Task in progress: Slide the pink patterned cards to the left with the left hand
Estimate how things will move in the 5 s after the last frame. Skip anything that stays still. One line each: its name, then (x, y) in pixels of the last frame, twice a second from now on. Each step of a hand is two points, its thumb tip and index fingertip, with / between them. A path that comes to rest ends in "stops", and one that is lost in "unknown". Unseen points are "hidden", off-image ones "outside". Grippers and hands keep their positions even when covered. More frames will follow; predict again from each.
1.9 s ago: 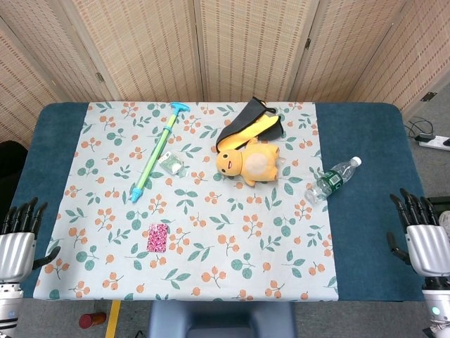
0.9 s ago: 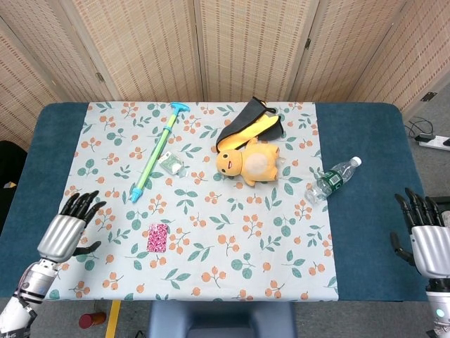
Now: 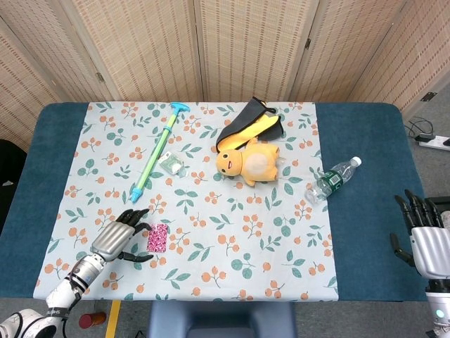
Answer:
pink patterned card: (157, 238) (157, 238) (157, 238) (150, 237) (141, 238) (141, 238) (134, 239) (125, 239) (122, 240) (117, 240) (116, 240)
pink patterned card: hidden hidden hidden (154, 237) (148, 238) (148, 238) (140, 239) (131, 239) stops
left robot hand: (153, 256)/(151, 229) (160, 263)/(158, 235) (166, 263)/(163, 237) (158, 261)/(154, 236) (146, 259)/(140, 235) (161, 262)/(156, 237) (151, 262)/(145, 237) (140, 261)/(133, 237) (134, 260)/(127, 236) (124, 259)/(115, 236) (130, 263)/(121, 239)
right robot hand: (392, 234)/(395, 196) (392, 235)/(395, 197) (392, 237)/(396, 198) (393, 237)/(397, 199) (395, 237)/(400, 199) stops

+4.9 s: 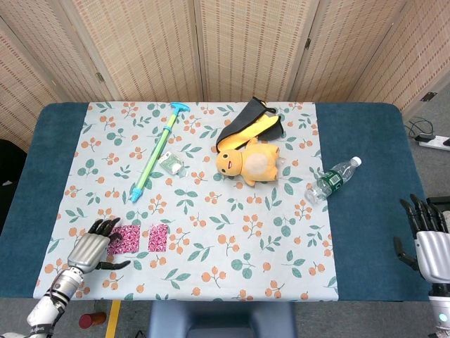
pink patterned card: (117, 240) (112, 240) (105, 244) stops
pink patterned card: (157, 238) (157, 238) (157, 238) (157, 238) (157, 238) (157, 238) (157, 238) (154, 237) (131, 233) (101, 237) (102, 243)
left robot hand: (130, 262)/(122, 238) (129, 265)/(121, 241) (125, 263)/(117, 238) (130, 259)/(128, 229) (140, 257)/(146, 224) (153, 256)/(157, 223) (158, 255)/(161, 223) (156, 252)/(156, 222) (134, 248)/(132, 218) (105, 252)/(99, 223) (105, 257)/(99, 229)
right robot hand: (396, 238)/(401, 200) (397, 239)/(401, 200) (396, 238)/(401, 200) (400, 238)/(406, 200) (405, 239)/(412, 201) (409, 239)/(416, 201) (411, 239)/(419, 202) (412, 240)/(420, 202) (412, 238)/(419, 200) (410, 233)/(418, 195) (409, 233)/(417, 194)

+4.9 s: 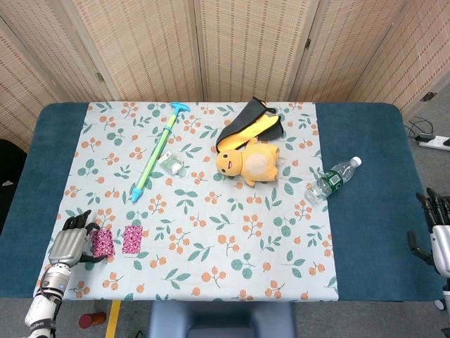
pink patterned card: (131, 239) (131, 239) (131, 239) (131, 239) (131, 239) (131, 239) (131, 239) (130, 239) (108, 236) (102, 240) (103, 241)
left robot hand: (105, 256)/(99, 228) (105, 258)/(98, 230) (107, 259)/(102, 230) (108, 259)/(103, 225) (121, 259)/(122, 223) (129, 257)/(133, 224) (130, 255)/(133, 224) (128, 254)/(131, 224) (108, 251)/(107, 220) (102, 257)/(98, 226) (105, 256)/(98, 228)

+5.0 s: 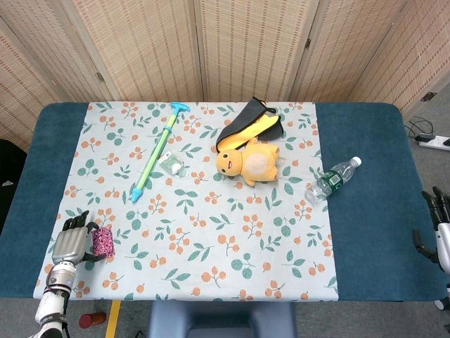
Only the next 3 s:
left robot hand: (105, 256)/(98, 228) (104, 257)/(97, 230) (105, 256)/(99, 229) (105, 258)/(99, 229) (106, 258)/(98, 227) (103, 237)/(96, 204) (91, 234)/(82, 200)
right robot hand: (415, 230)/(423, 192) (413, 231)/(421, 193) (413, 230)/(421, 193) (412, 230)/(421, 193) (412, 231)/(420, 193) (411, 234)/(419, 196) (406, 237)/(415, 199)

